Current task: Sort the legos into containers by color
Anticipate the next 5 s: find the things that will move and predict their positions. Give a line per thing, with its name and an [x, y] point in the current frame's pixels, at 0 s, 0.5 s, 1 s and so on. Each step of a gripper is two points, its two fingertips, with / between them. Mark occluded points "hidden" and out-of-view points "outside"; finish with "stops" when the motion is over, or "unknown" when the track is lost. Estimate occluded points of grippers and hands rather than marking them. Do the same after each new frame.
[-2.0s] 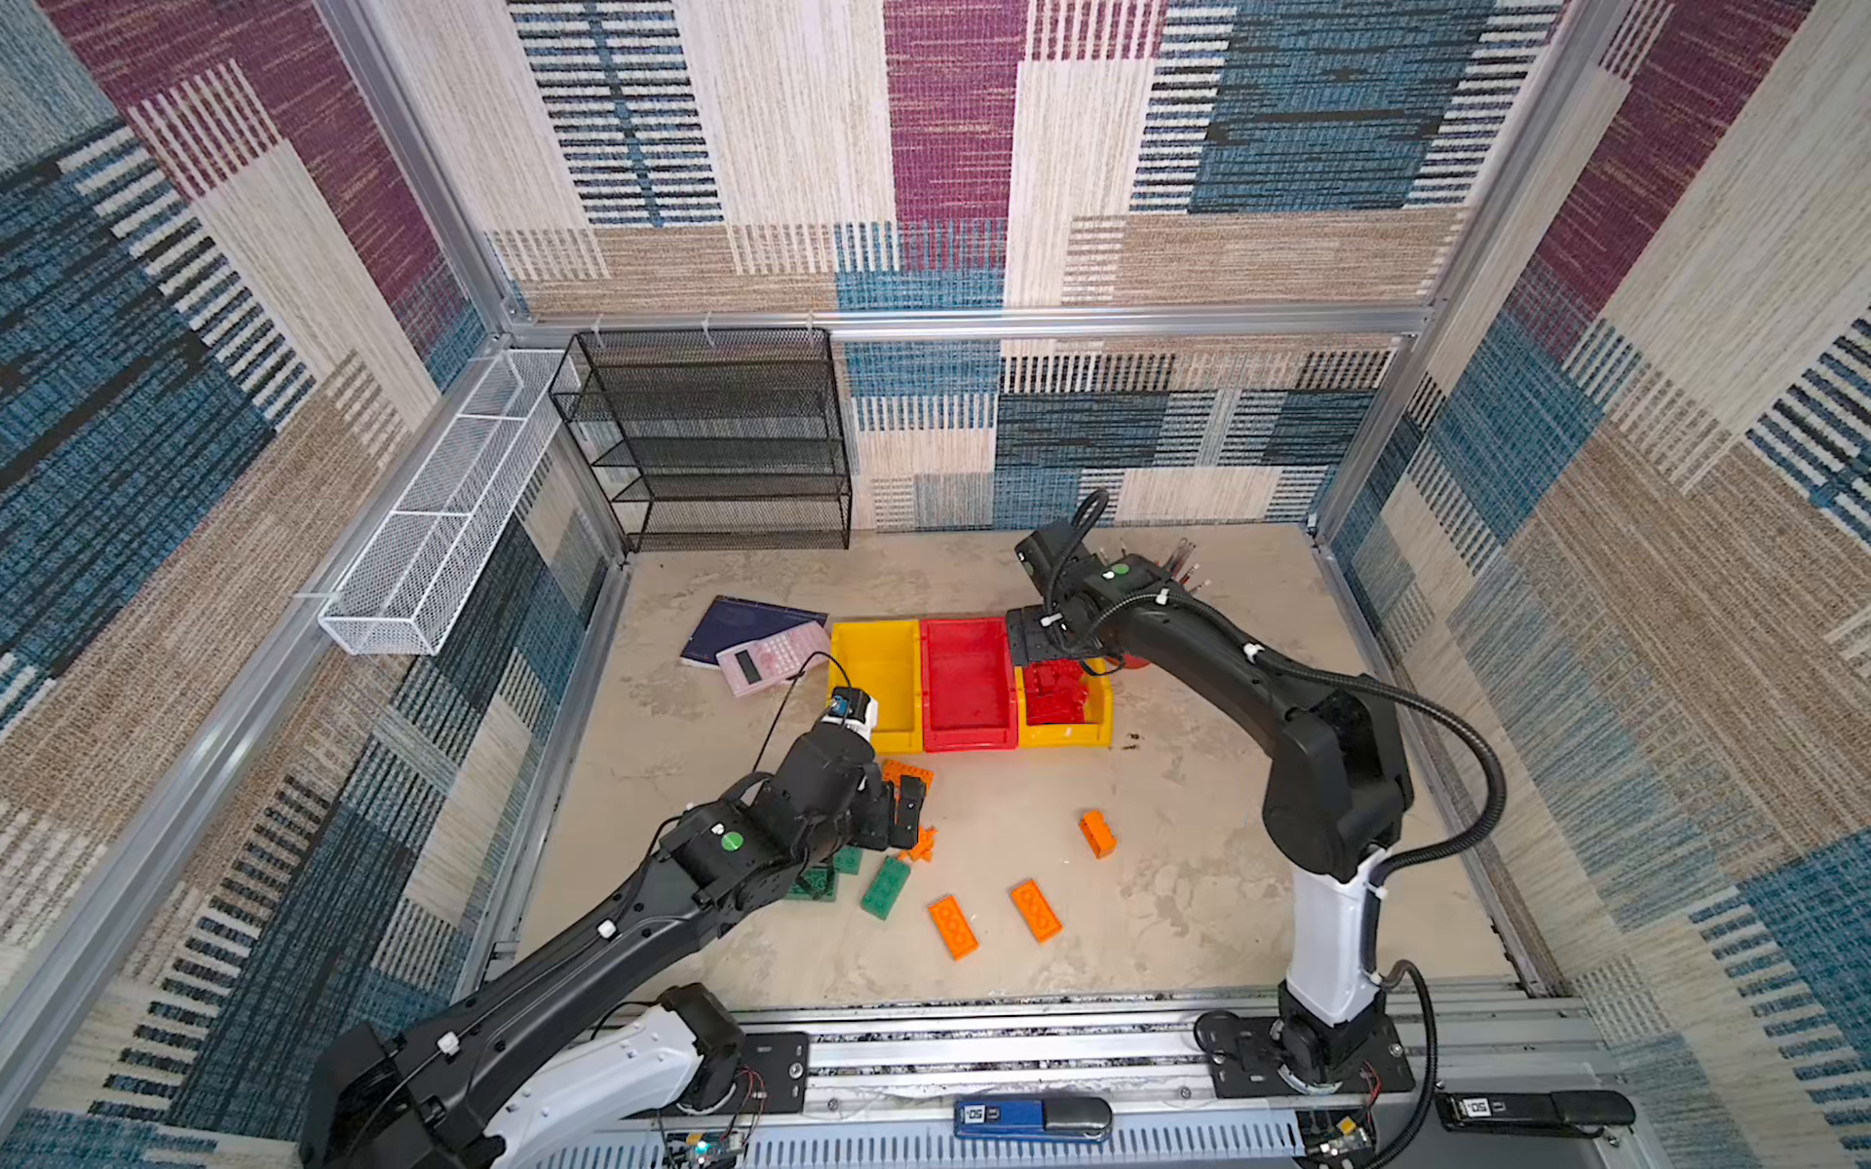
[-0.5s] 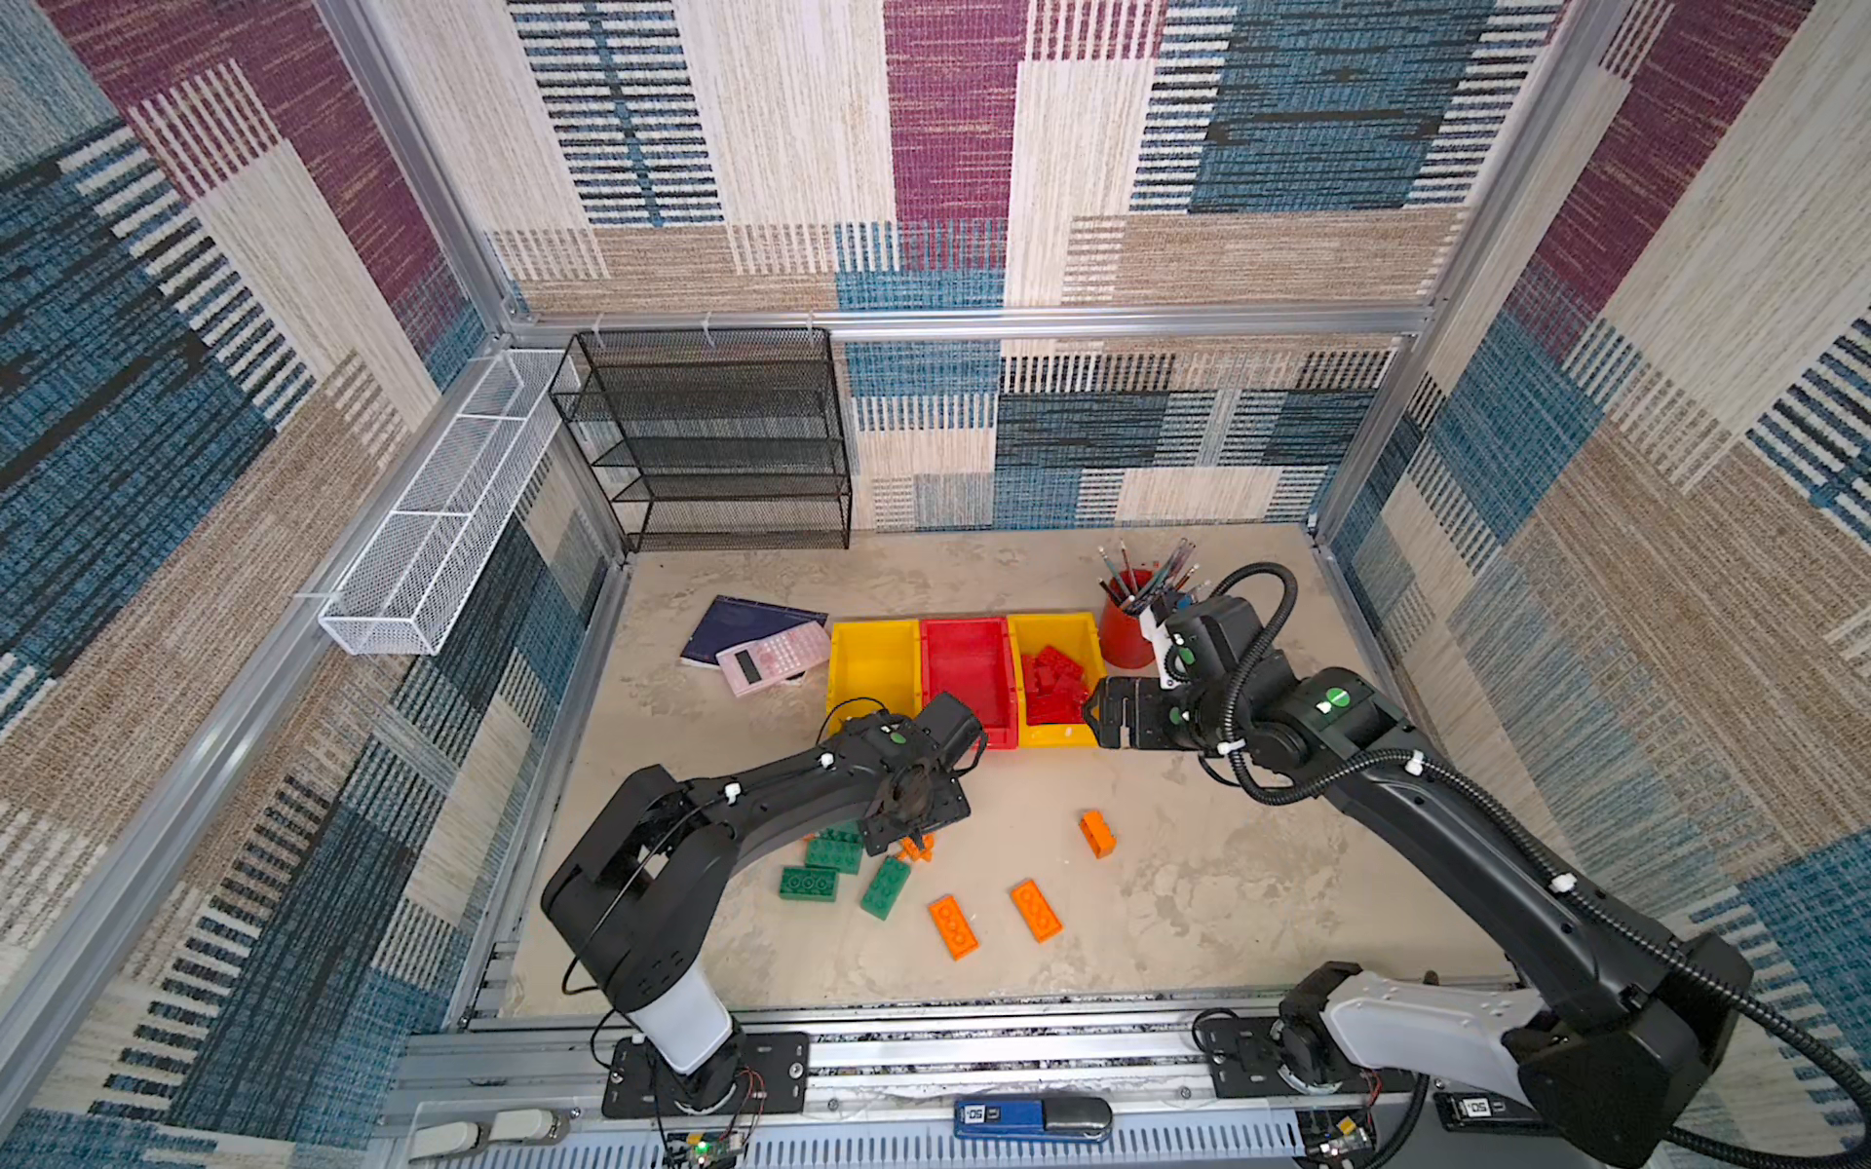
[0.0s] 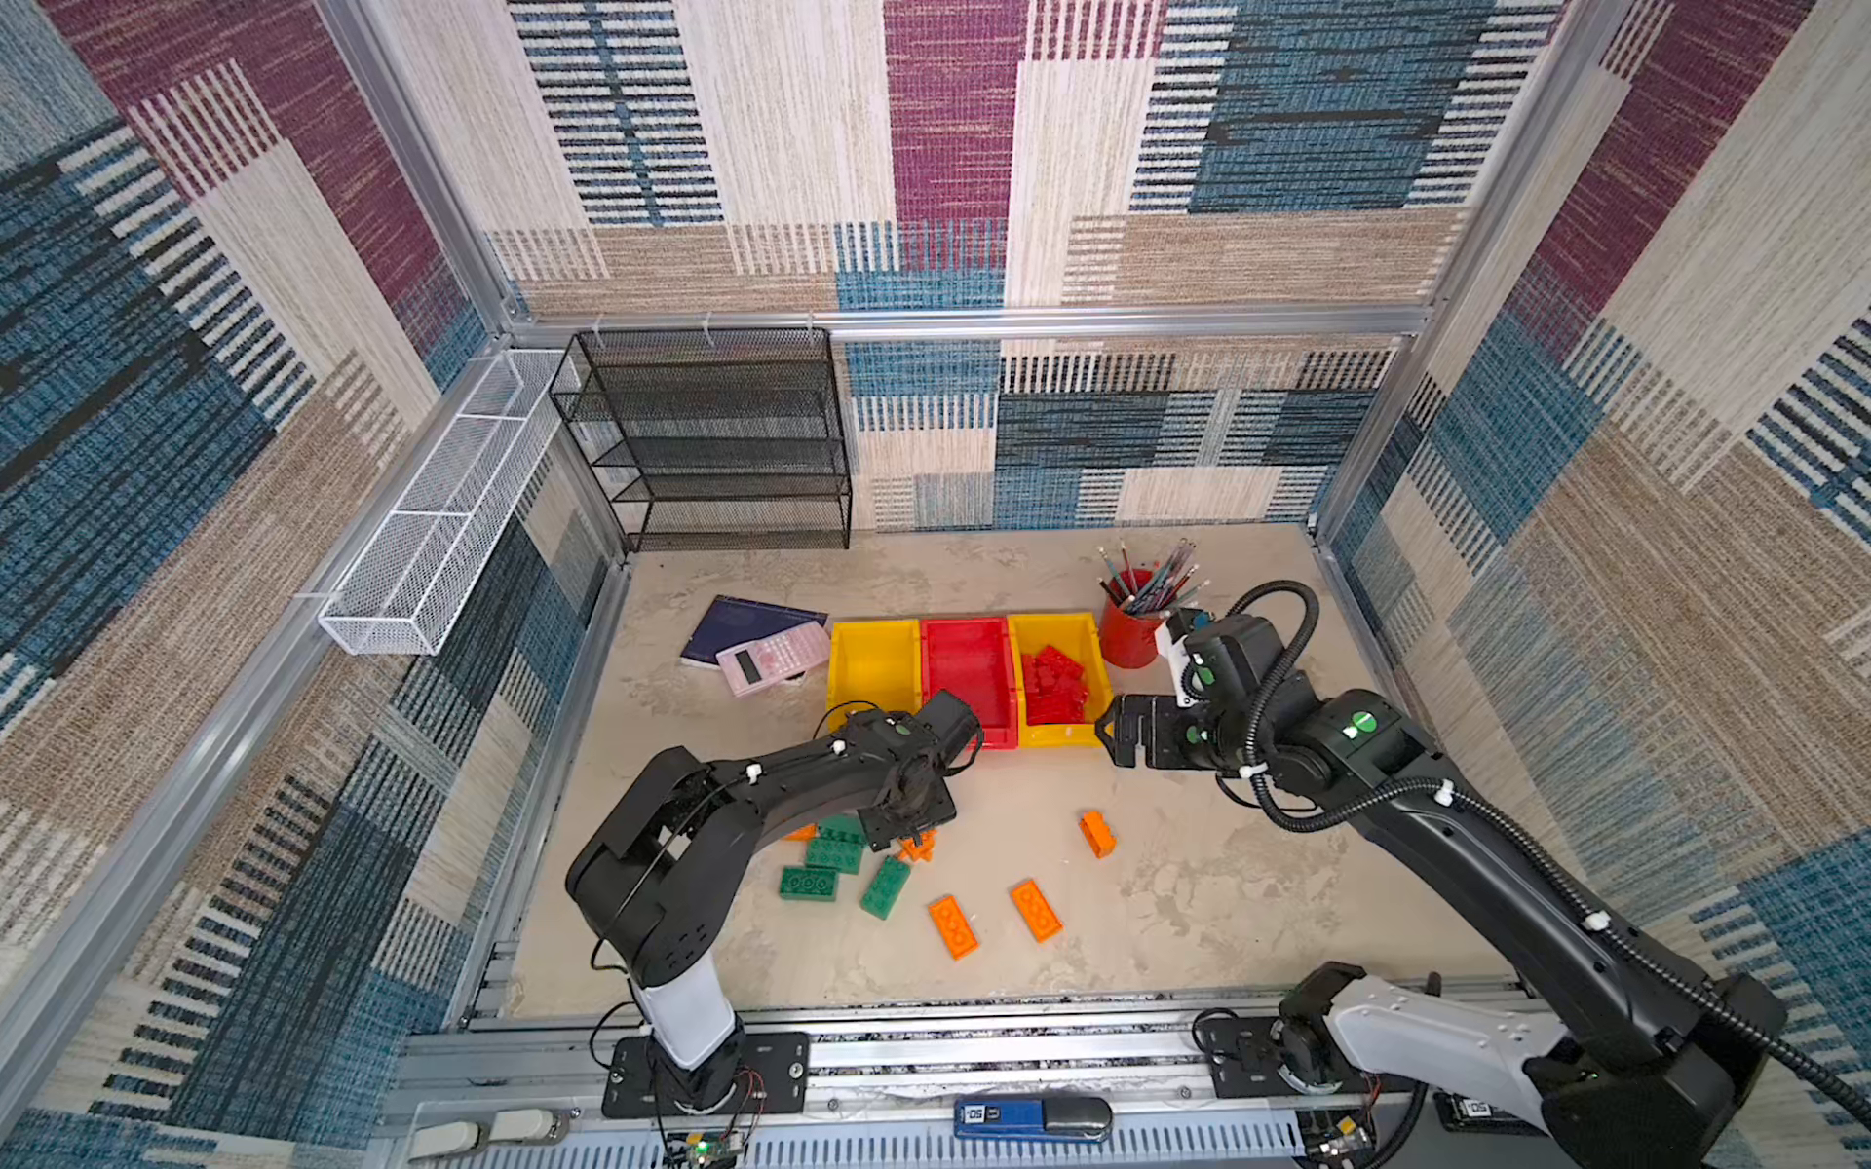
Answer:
orange lego brick: [915, 842] [912, 836] [939, 735] [959, 681] stops
orange lego brick: hidden hidden hidden [909, 772] [909, 772] [909, 772] [910, 772] [910, 773] [911, 777] [916, 763] [937, 720]
left gripper: [892, 848]/[933, 827] [898, 839]/[927, 824] [925, 736]/[956, 726] [940, 669]/[982, 663] [917, 689]/[973, 686] [883, 748]/[939, 742] [878, 781]/[936, 769] [884, 772]/[935, 761] [890, 780]/[928, 774] [897, 769]/[932, 765] [918, 724]/[953, 721]
right gripper: [1096, 719]/[1105, 754] [1111, 734]/[1123, 769] [1122, 735]/[1135, 772] [1128, 731]/[1141, 766] [1121, 724]/[1130, 755] [1110, 723]/[1119, 753] [1111, 715]/[1120, 747] [1126, 725]/[1136, 759] stops

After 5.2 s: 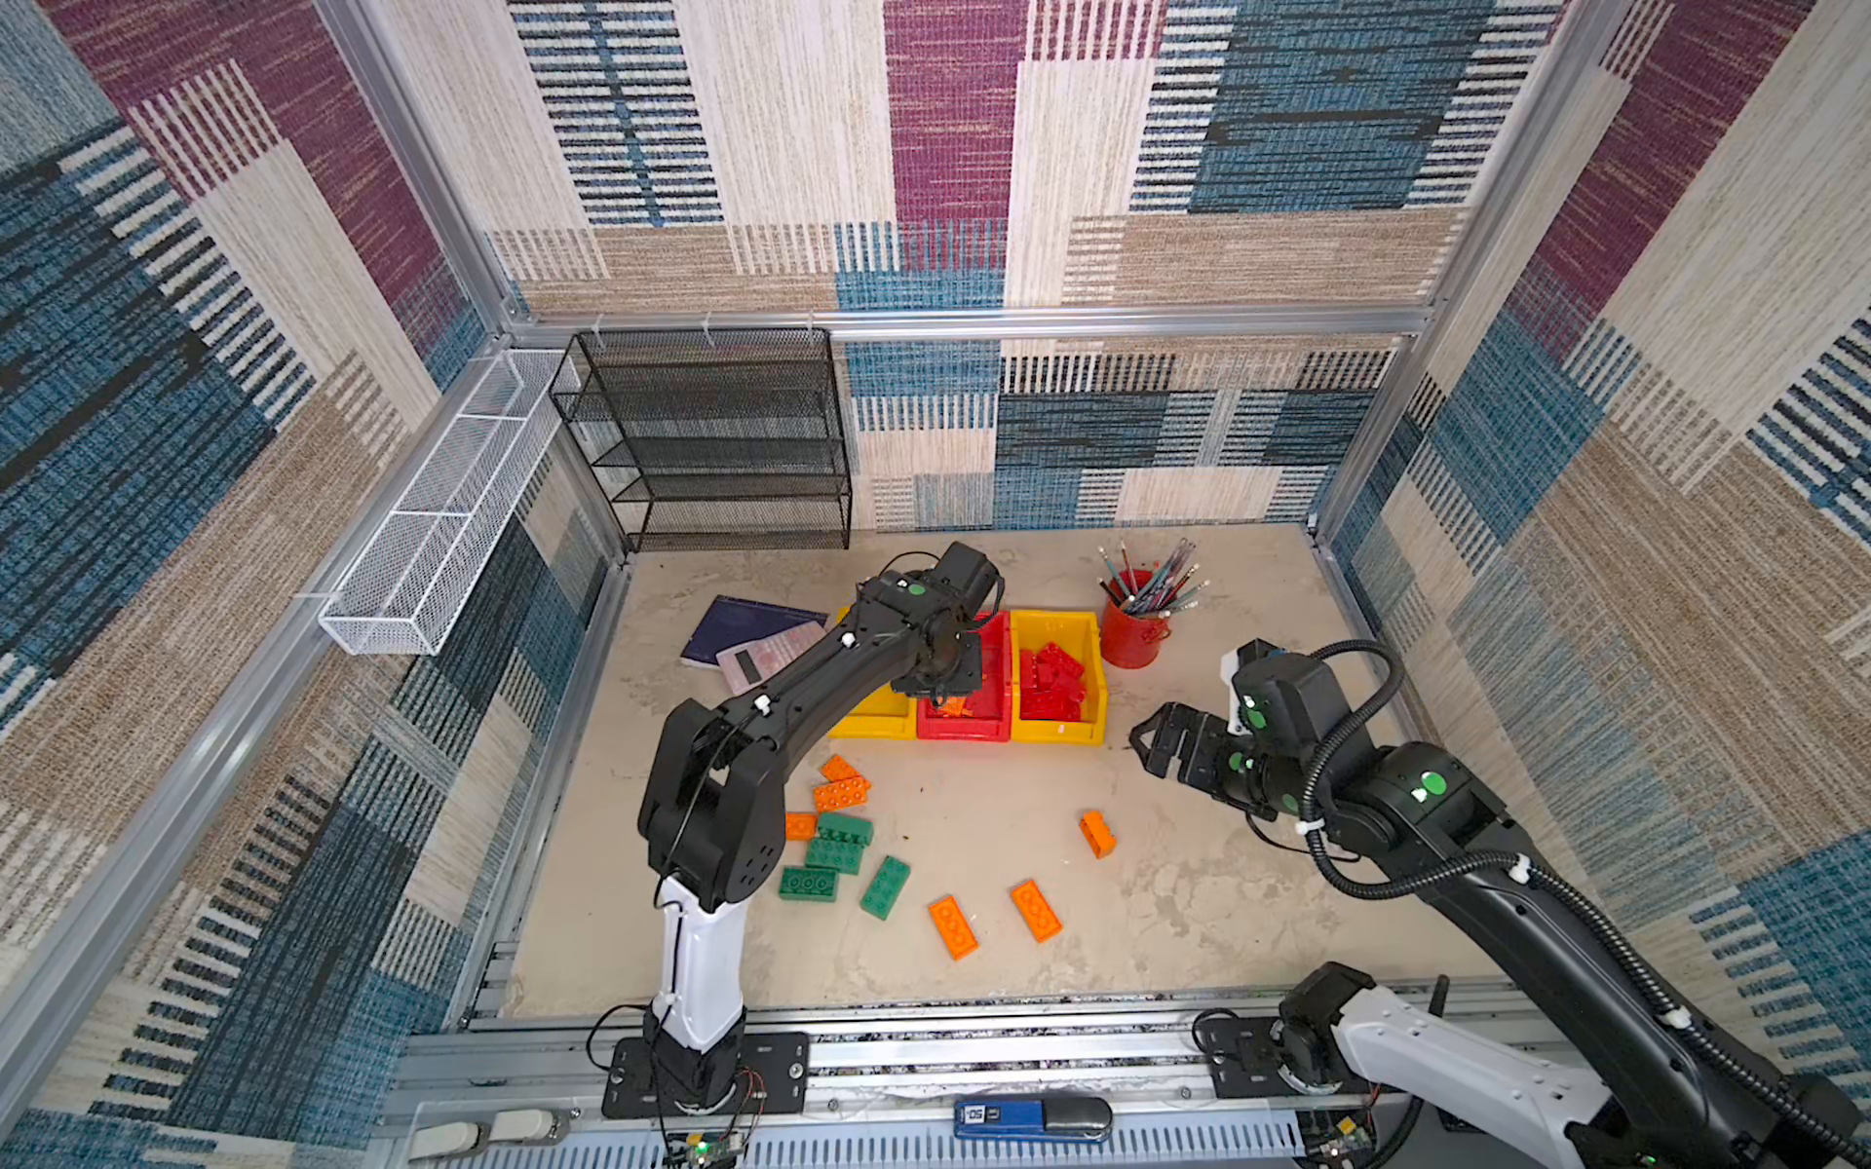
orange lego brick: [953, 926] [953, 926] [953, 926] [953, 926] [953, 926] hidden [962, 848] [954, 703] [953, 691] hidden [959, 704]
left gripper: [933, 693]/[968, 690] [933, 672]/[988, 669] [883, 798]/[944, 795] [909, 956]/[971, 932] [927, 959]/[976, 938] [934, 951]/[975, 936] [941, 886]/[976, 874] [934, 703]/[969, 697] [925, 660]/[978, 654] [905, 729]/[965, 723] [945, 860]/[1009, 852]
right gripper: [1128, 728]/[1140, 763] [1131, 719]/[1140, 754] [1111, 751]/[1126, 786] [1099, 769]/[1120, 807] [1117, 769]/[1137, 810] [1128, 784]/[1151, 827] [1143, 790]/[1169, 834] [1149, 759]/[1167, 803] [1136, 719]/[1144, 755] [1127, 723]/[1135, 758] [1144, 767]/[1162, 807]

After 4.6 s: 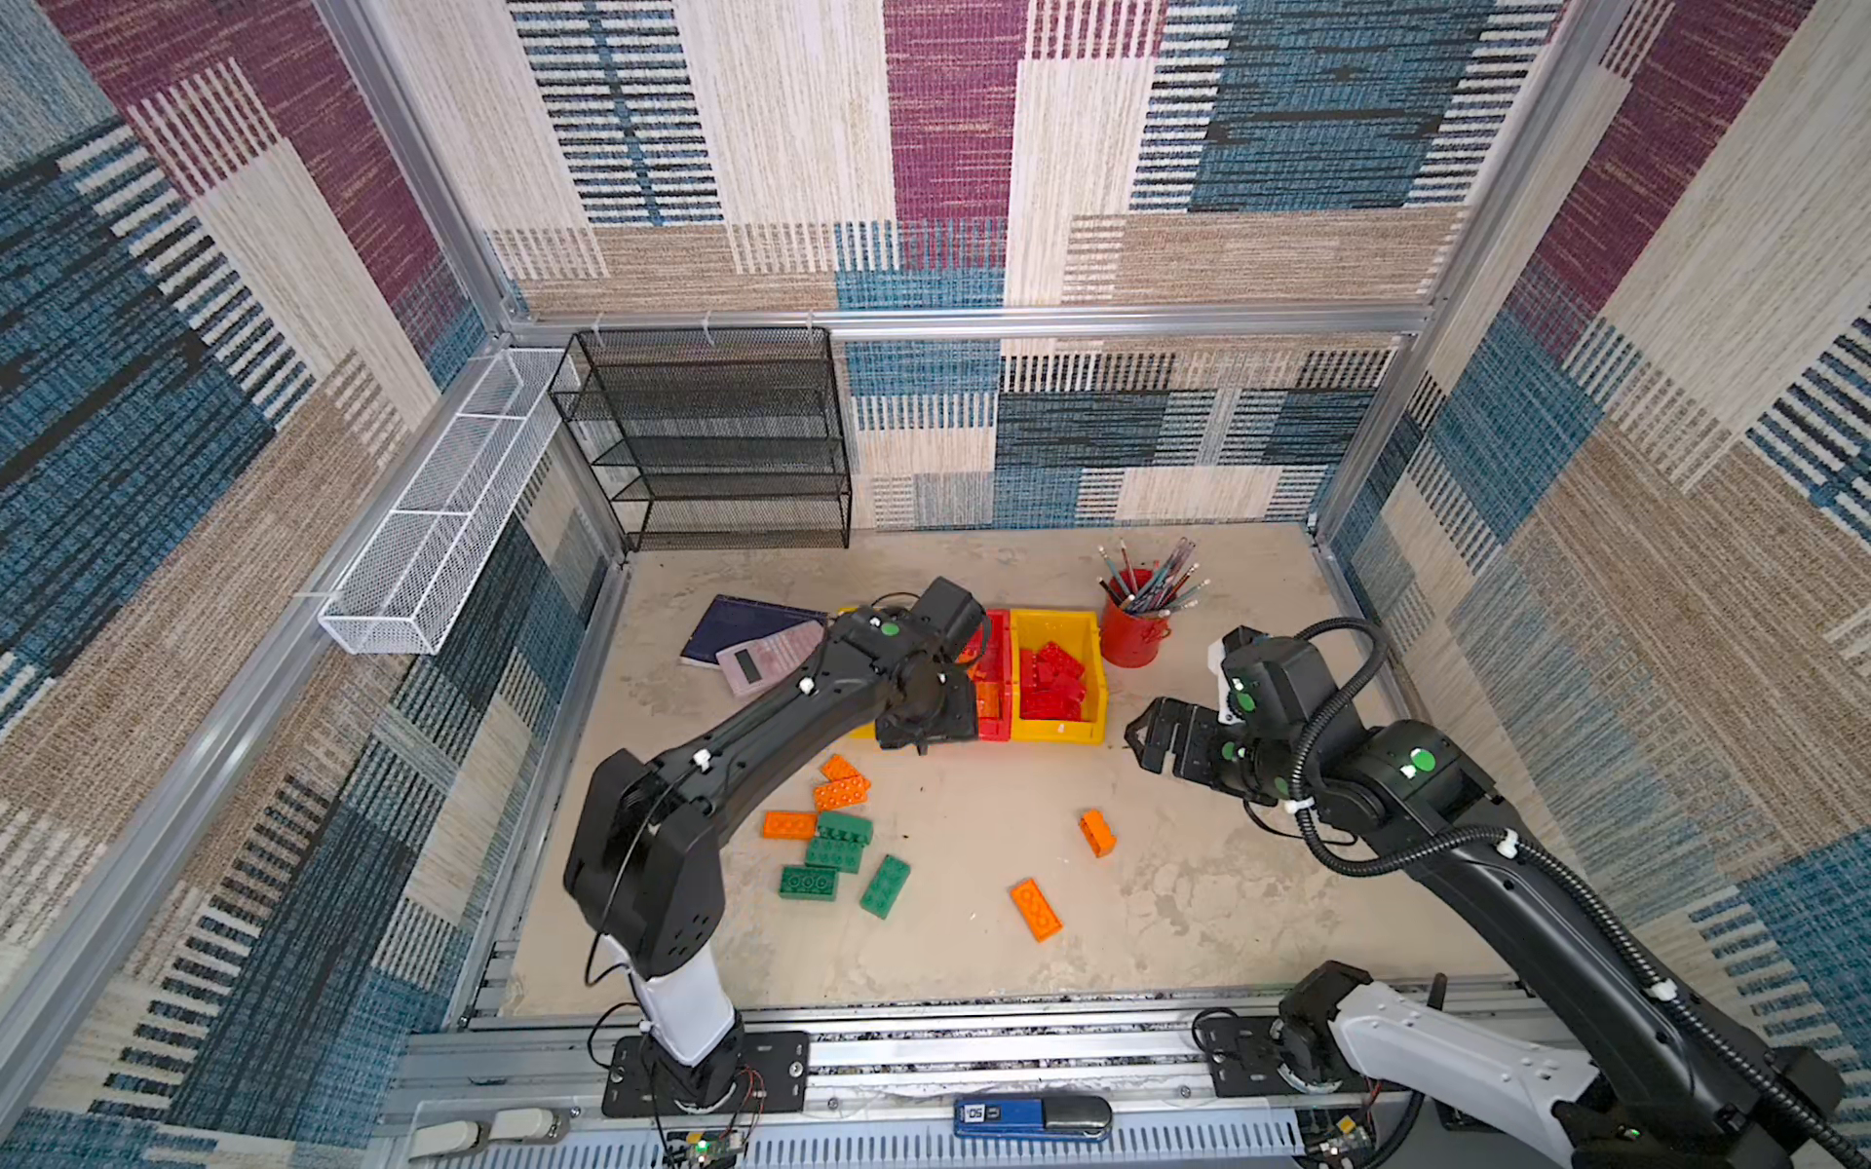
orange lego brick: [1035, 909] [1035, 909] [1035, 909] [1035, 909] [1034, 913] [1024, 896] [1003, 814] [983, 732] [967, 672] stops
left gripper: [901, 745]/[962, 739] [956, 888]/[1020, 880] [1008, 917]/[1071, 911] [1008, 925]/[1063, 919] [1016, 922]/[1059, 917] [1006, 905]/[1045, 902] [986, 825]/[1027, 821] [965, 745]/[1010, 740] [975, 720]/[1025, 713] [1065, 836]/[1127, 824] [1078, 836]/[1121, 828]
right gripper: [1126, 725]/[1134, 760] [1149, 777]/[1169, 818] [1180, 805]/[1204, 852] [1200, 823]/[1226, 873] [1202, 828]/[1228, 880] [1193, 816]/[1218, 865] [1191, 795]/[1213, 841] [1190, 775]/[1208, 818] [1198, 770]/[1217, 814] [1229, 807]/[1261, 864] [1237, 810]/[1269, 871]

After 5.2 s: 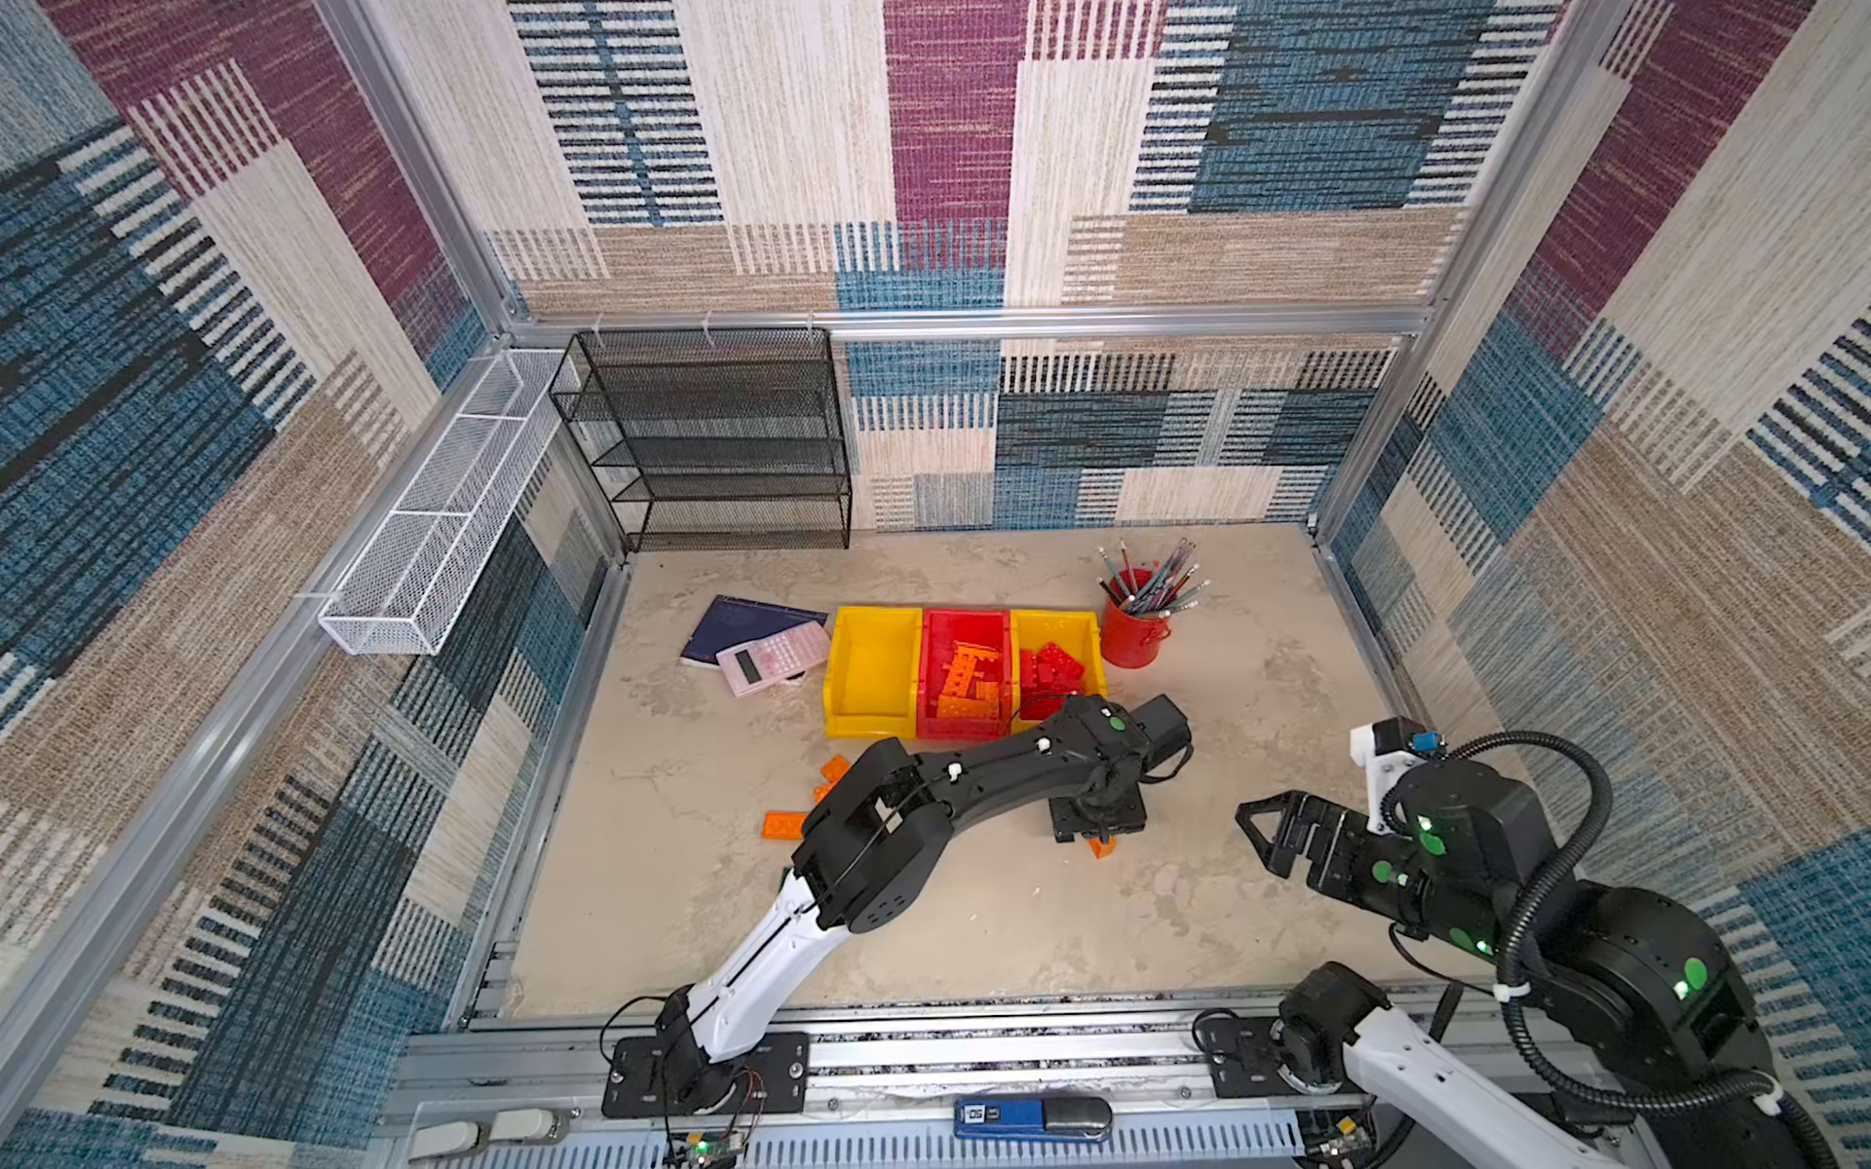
orange lego brick: [1096, 830] [1070, 810] hidden [938, 669] stops
left gripper: [1082, 836]/[1114, 830] [1056, 812]/[1088, 806] [993, 710]/[1026, 701] [934, 662]/[982, 651] [846, 679]/[906, 664] [790, 806]/[854, 786] [793, 819]/[855, 797] [810, 810]/[866, 789] [819, 810]/[873, 792] [822, 810]/[863, 796] [828, 791]/[860, 780]
right gripper: [1237, 810]/[1269, 871] [1231, 804]/[1261, 863] [1205, 788]/[1231, 842] [1128, 731]/[1143, 768] [1046, 666]/[1055, 696] [994, 650]/[1003, 679] [1010, 670]/[1021, 699] [1021, 676]/[1033, 708] [1027, 687]/[1041, 716] [1033, 692]/[1048, 723] [1041, 698]/[1056, 730]

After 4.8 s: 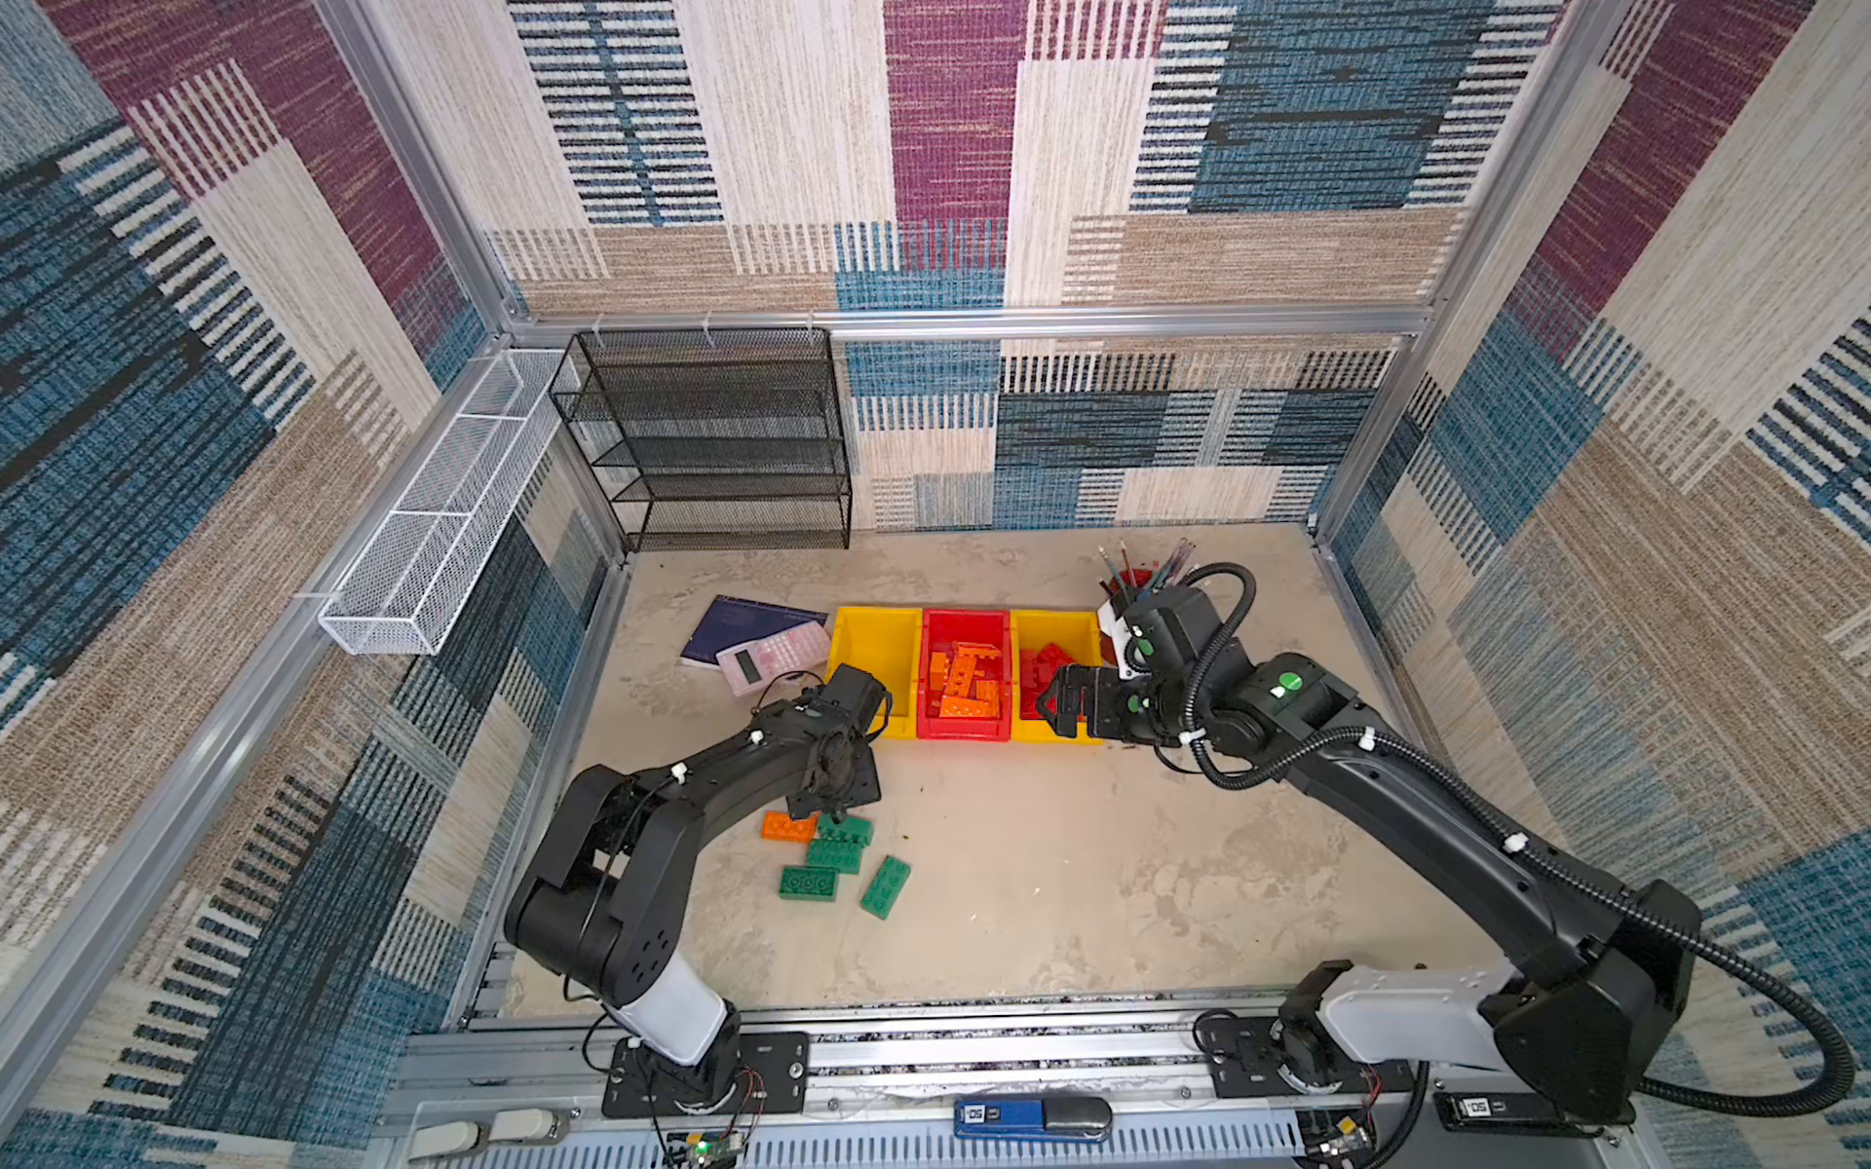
left gripper: [824, 810]/[857, 798] [836, 754]/[868, 745] [908, 689]/[940, 680] [941, 666]/[992, 659] [896, 709]/[952, 709] [844, 759]/[899, 766] [828, 780]/[881, 792] [818, 789]/[870, 803] [816, 789]/[862, 798] [821, 766]/[861, 773] [833, 723]/[871, 729]
right gripper: [1038, 696]/[1052, 728] [1047, 702]/[1062, 735] [1070, 707]/[1085, 739] [1099, 714]/[1114, 746] [1086, 709]/[1101, 741] [1066, 700]/[1080, 732] [1062, 694]/[1078, 727] [1068, 699]/[1085, 734] stops

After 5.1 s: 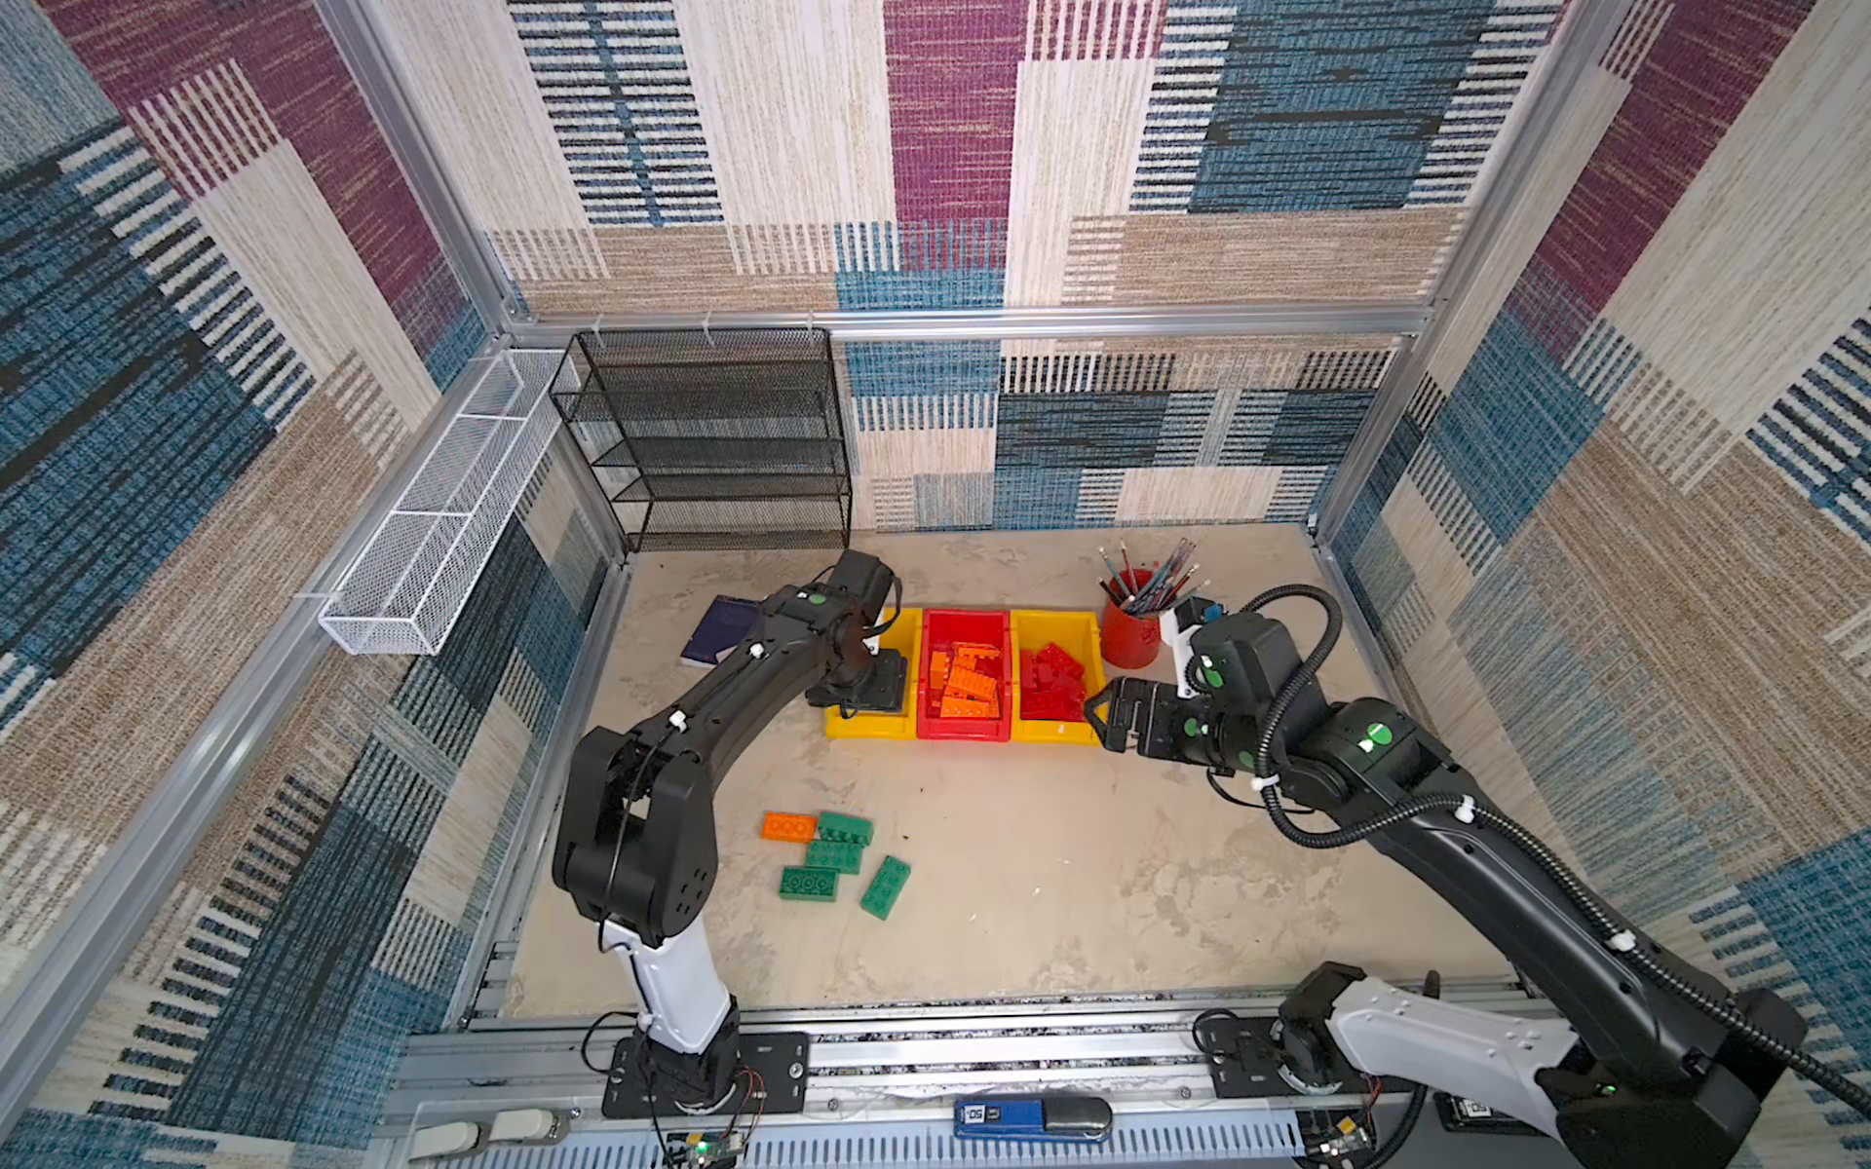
orange lego brick: [789, 827] hidden hidden [789, 827] hidden [789, 827] [789, 827] [788, 829] [784, 796] [833, 700] [946, 649]
left gripper: [842, 704]/[880, 710] [898, 675]/[943, 682] [945, 649]/[997, 658] [830, 747]/[894, 736] [748, 886]/[819, 821] [757, 880]/[807, 812] [764, 861]/[803, 809] [769, 848]/[797, 810] [768, 807]/[791, 778] [817, 711]/[843, 685] [922, 647]/[962, 628]

